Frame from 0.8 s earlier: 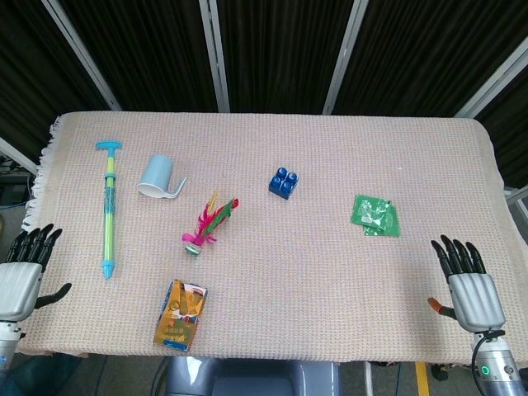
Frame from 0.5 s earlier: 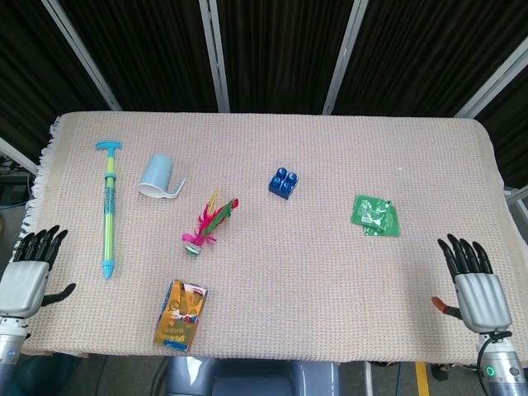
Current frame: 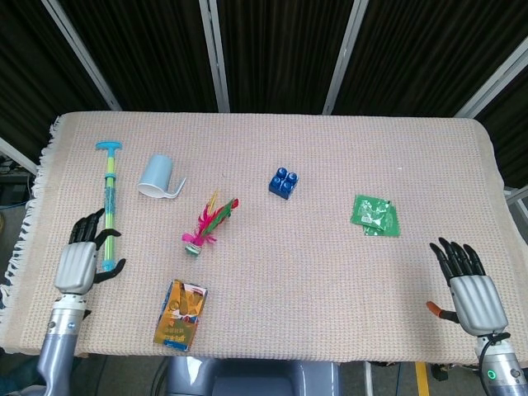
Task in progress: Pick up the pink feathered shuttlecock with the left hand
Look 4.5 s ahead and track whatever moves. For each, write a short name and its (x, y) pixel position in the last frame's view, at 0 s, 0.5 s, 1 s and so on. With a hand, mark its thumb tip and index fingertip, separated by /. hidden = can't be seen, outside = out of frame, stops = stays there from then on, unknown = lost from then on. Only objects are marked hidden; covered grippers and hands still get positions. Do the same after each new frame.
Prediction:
pink feathered shuttlecock: (207, 226) (207, 226) (207, 226) (207, 226) (207, 226) (208, 226) (209, 226) (211, 233) (207, 245) (194, 251)
left hand: (124, 261)/(120, 234) (176, 245)/(172, 220) (207, 235)/(201, 210) (211, 235)/(205, 207) (222, 235)/(215, 209) (225, 236)/(219, 210) (226, 233)/(221, 215) (228, 237)/(225, 227) (222, 246)/(219, 241) (201, 254)/(197, 248)
right hand: (427, 304)/(431, 244) (425, 305)/(427, 245) (423, 306)/(423, 246) (421, 308)/(421, 248) (421, 310)/(419, 249) (422, 312)/(420, 251) (422, 312)/(419, 252) (420, 313)/(418, 253) stops

